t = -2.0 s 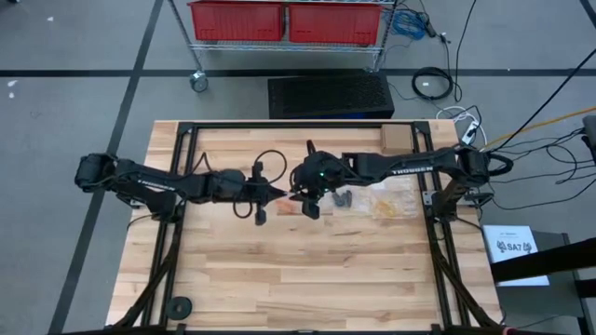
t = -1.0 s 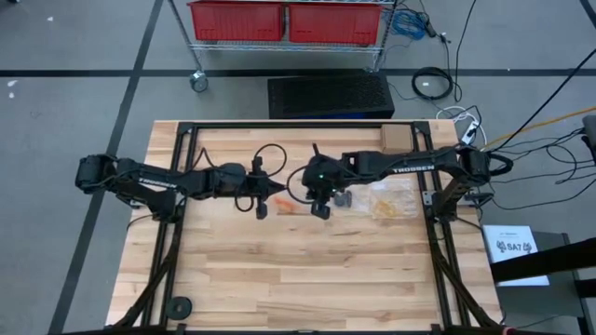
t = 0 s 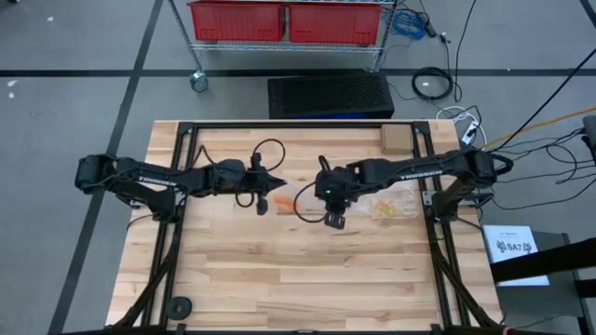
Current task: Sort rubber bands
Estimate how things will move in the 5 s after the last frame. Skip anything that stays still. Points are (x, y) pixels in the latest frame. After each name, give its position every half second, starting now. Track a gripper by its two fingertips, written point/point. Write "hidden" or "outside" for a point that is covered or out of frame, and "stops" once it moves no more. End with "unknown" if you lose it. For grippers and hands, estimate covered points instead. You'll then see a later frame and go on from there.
robot's right gripper: (326, 208)/(327, 204) (306, 189)/(306, 187) (305, 187)/(305, 187) (305, 185)/(305, 185) (304, 183)/(304, 183) (302, 183)/(302, 183) (304, 181)/(304, 181) (296, 197)/(296, 197) (294, 198)/(295, 191) (289, 190)/(289, 190) (287, 194)/(289, 187)

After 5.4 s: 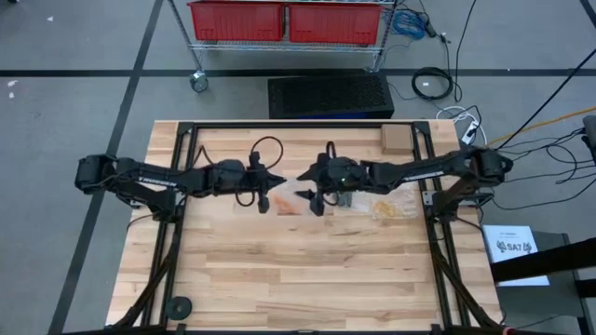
clear zip bag: (297, 190) (296, 184) (287, 170) (287, 172) (289, 176) (290, 179) stops
orange rubber band: (293, 204) (293, 204) (293, 204) (293, 201) (293, 188) (293, 175) (292, 169) (290, 169) hidden hidden hidden
robot's left gripper: (286, 180)/(286, 180) (281, 173)/(281, 173) (265, 161)/(265, 161) (265, 162)/(265, 162) (265, 163)/(265, 163) (268, 171)/(268, 171) (271, 174)/(271, 174) stops
robot's right gripper: (294, 192)/(297, 179) (309, 193)/(311, 181) (298, 209)/(302, 197) (298, 207)/(301, 199) (296, 204)/(296, 204) (299, 181)/(299, 181) (300, 176)/(300, 176) (300, 172)/(300, 172) (295, 175)/(295, 175) (294, 184)/(294, 182) (296, 180)/(297, 173)

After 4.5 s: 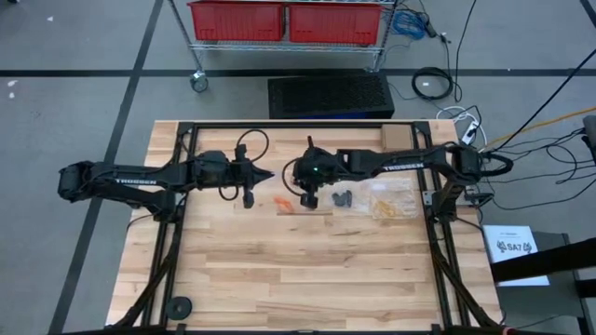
clear zip bag: (292, 182) (292, 182) (295, 184) (295, 183) (295, 183) (295, 183) (293, 174) stops
robot's left gripper: (273, 174)/(273, 174) (273, 174)/(273, 174) (278, 176)/(278, 176) (278, 175)/(278, 175) (279, 175)/(279, 175) (278, 176)/(278, 176) (274, 166)/(274, 166) (267, 159)/(267, 159) (267, 162)/(267, 162) stops
robot's right gripper: (294, 184)/(294, 182) (296, 180)/(297, 173) (302, 177)/(303, 170) (299, 172)/(299, 172) (293, 179)/(293, 179) (293, 179)/(293, 179) (299, 181)/(299, 173) (291, 209)/(292, 201) (293, 208)/(294, 203) (294, 202)/(294, 202) (297, 183)/(297, 183)

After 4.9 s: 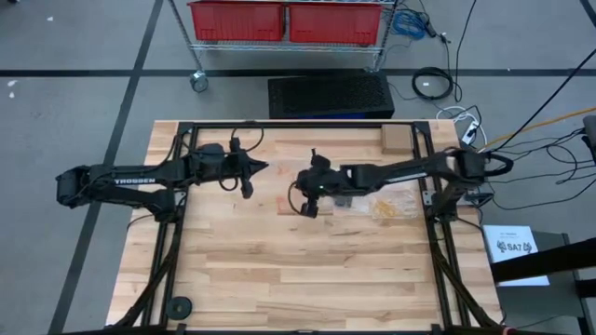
clear zip bag: (289, 172) (290, 175) (290, 176) (290, 176) (291, 182) (292, 185) (290, 181) (289, 177) (289, 170) stops
orange rubber band: (282, 171) (282, 175) (282, 176) (283, 177) (287, 182) (287, 186) (286, 183) (286, 180) (285, 174) stops
robot's left gripper: (267, 164)/(267, 164) (268, 168)/(268, 168) (268, 169)/(268, 169) (269, 170)/(269, 170) (271, 175)/(271, 175) (273, 178)/(273, 178) (273, 183)/(273, 183) (270, 174)/(270, 174) (268, 161)/(268, 161) stops
robot's right gripper: (296, 188)/(296, 188) (298, 169)/(298, 169) (297, 169)/(297, 169) (299, 173)/(299, 173) (299, 172)/(299, 172) (293, 179)/(293, 179) (297, 183)/(297, 179) (302, 177)/(304, 169) (290, 208)/(292, 201) (281, 214)/(287, 201) (284, 206)/(284, 206)

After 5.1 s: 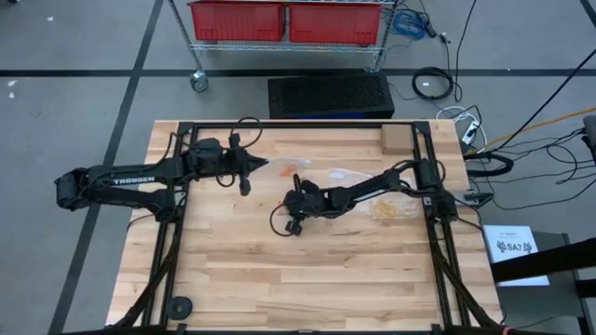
clear zip bag: (289, 169) (289, 174) (289, 179) (289, 180) (286, 188) (270, 164) (275, 172) (284, 182) (286, 192) (279, 206) (290, 196)
orange rubber band: (285, 172) (286, 180) (284, 185) (283, 187) (282, 197) (264, 167) (267, 168) (277, 174) (279, 183) (271, 199) (284, 196)
orange rubber band: (291, 169) (291, 178) (289, 184) (289, 187) (286, 197) (269, 165) (271, 167) (280, 174) (282, 183) (276, 198) (288, 195)
orange rubber band: hidden (284, 185) (286, 176) (284, 177) (285, 190) (272, 163) (273, 169) (280, 177) (283, 186) (277, 201) (291, 197)
robot's left gripper: (267, 162)/(267, 162) (269, 167)/(269, 167) (270, 172)/(270, 172) (270, 171)/(270, 171) (270, 169)/(270, 169) (253, 153)/(253, 153) (264, 179)/(264, 179) (288, 200)/(289, 206) (289, 204)/(288, 213) (288, 196)/(284, 204) (287, 181)/(283, 188)
robot's right gripper: (286, 208)/(286, 208) (285, 189)/(285, 189) (291, 174)/(291, 174) (286, 180)/(286, 180) (284, 187)/(286, 177) (296, 177)/(296, 176) (307, 203)/(307, 203) (305, 207)/(307, 204) (297, 200)/(305, 196) (295, 191)/(297, 190) (305, 184)/(305, 184)

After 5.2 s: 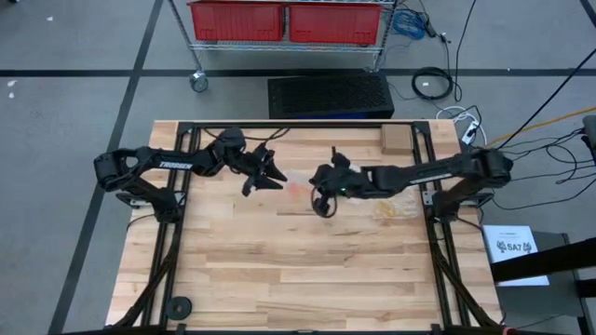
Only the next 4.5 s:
robot's left gripper: (287, 180)/(283, 187) (292, 178)/(288, 186) (292, 173)/(290, 182) (296, 175)/(293, 184) stops
robot's right gripper: (310, 182)/(310, 182) (315, 183)/(315, 183) (318, 185)/(318, 185) (318, 185)/(318, 185) (317, 185)/(317, 185) (315, 185)/(317, 179) (317, 186)/(321, 175) (304, 181)/(307, 171) (293, 185)/(294, 177) (298, 184)/(298, 184)

